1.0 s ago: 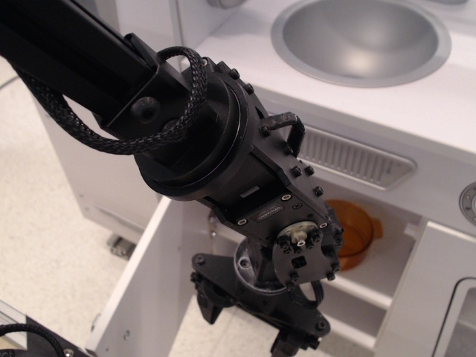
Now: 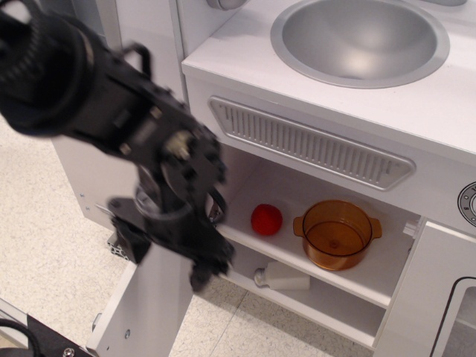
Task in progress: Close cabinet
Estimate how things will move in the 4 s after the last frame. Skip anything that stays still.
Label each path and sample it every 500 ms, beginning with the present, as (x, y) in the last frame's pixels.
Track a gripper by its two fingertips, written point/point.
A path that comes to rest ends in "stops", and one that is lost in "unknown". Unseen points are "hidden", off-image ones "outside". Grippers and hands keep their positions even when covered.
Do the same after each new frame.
white cabinet door: (158, 287) (160, 288) (167, 292) (244, 279) (268, 270) (268, 270) (268, 270) (288, 244) (301, 227)
black robot gripper: (137, 263)/(197, 291) (122, 233)/(182, 257) (144, 251)/(206, 269) (228, 261)/(292, 276) (253, 267)/(321, 288) (192, 292)/(248, 321) (207, 286)/(261, 309) (249, 274)/(303, 292) (277, 266)/(330, 280)

